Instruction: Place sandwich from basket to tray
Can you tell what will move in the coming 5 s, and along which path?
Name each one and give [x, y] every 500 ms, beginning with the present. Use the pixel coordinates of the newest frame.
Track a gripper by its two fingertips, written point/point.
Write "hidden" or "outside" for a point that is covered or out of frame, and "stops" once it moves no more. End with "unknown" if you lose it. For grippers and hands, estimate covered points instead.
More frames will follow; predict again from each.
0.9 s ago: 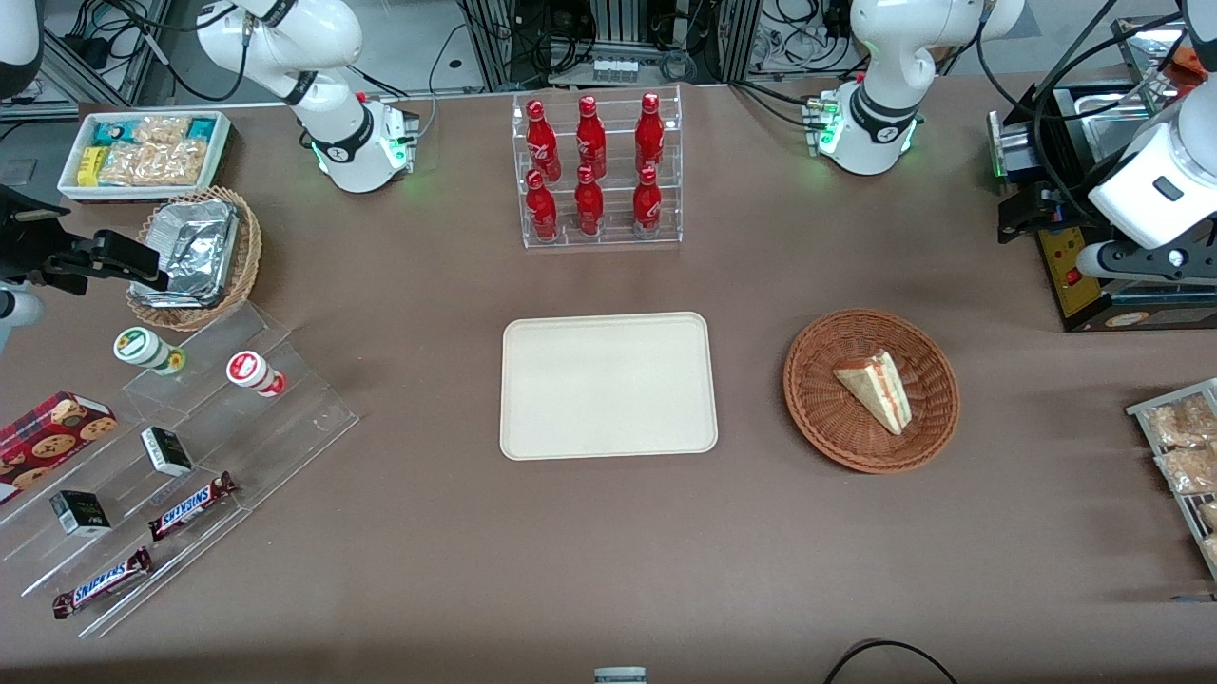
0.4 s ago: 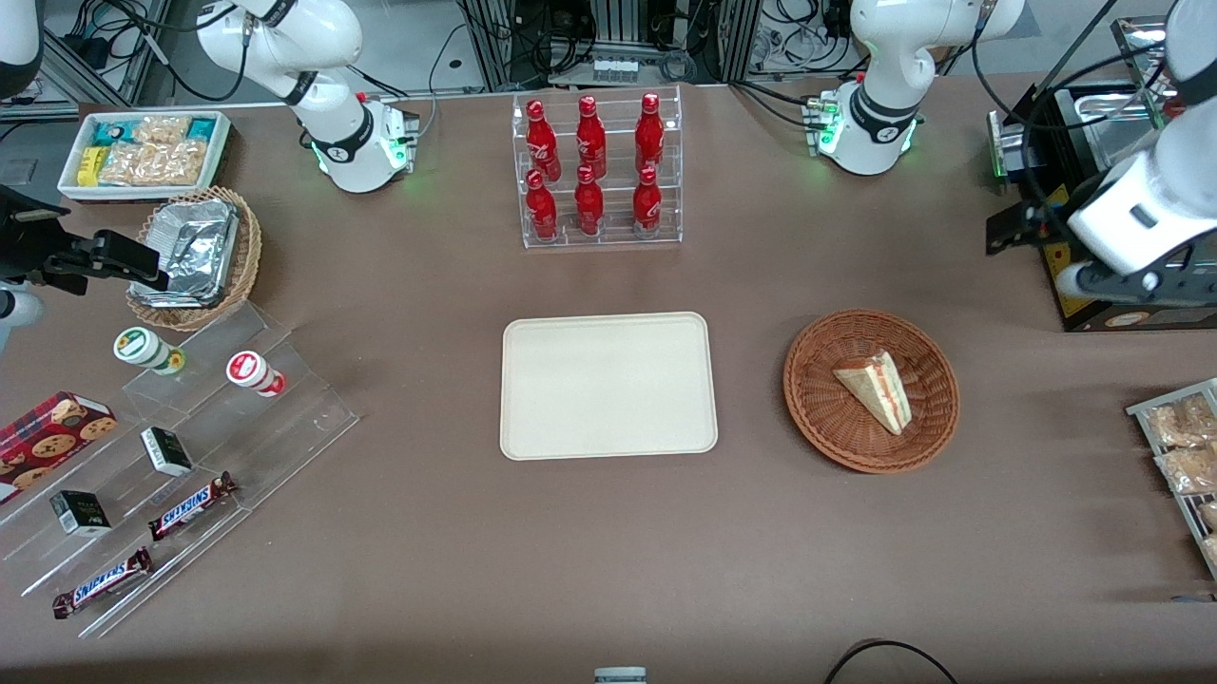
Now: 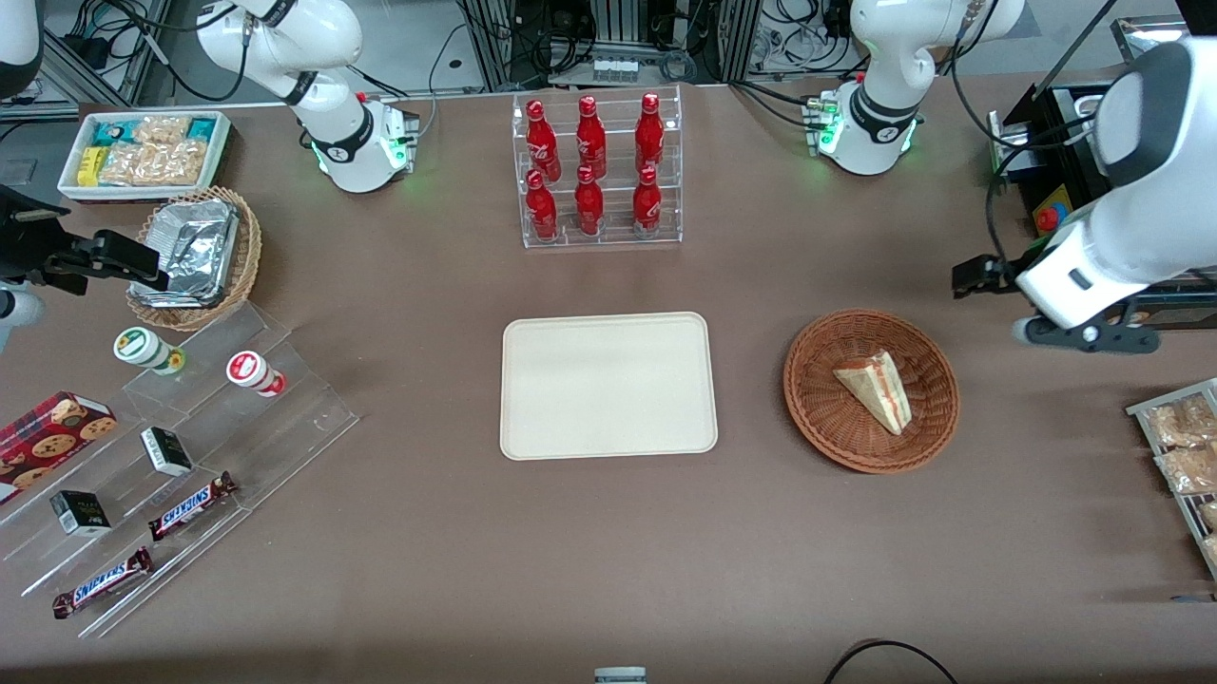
triangular wrapped sandwich: [877, 389] [877, 389] [877, 389] [877, 389] [877, 389] [877, 389] [877, 389] [870, 385] [817, 379] [699, 384] [626, 384]
gripper: [957, 293]/[1028, 299] [913, 327]/[975, 334] [883, 348]/[939, 341] [873, 364]/[920, 340] [867, 378]/[903, 344] [860, 389]/[893, 355] [863, 385]/[881, 363] [870, 374]/[878, 366] [812, 359]/[819, 354] [687, 361]/[695, 358] [611, 360]/[619, 357]

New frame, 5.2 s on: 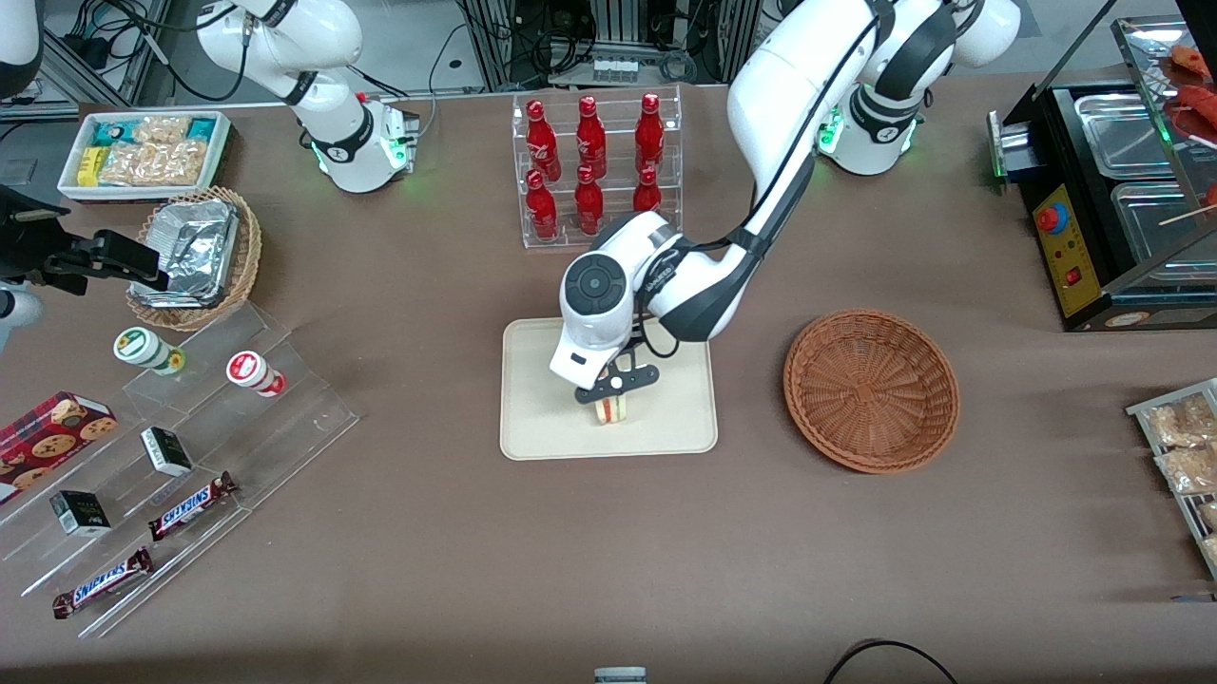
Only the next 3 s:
gripper: [600, 361]/[607, 359] [598, 363]/[607, 360] [572, 365]/[617, 352] [619, 356]/[676, 339] [759, 357]/[822, 347] [858, 318]/[926, 321] [974, 261]/[1049, 273]

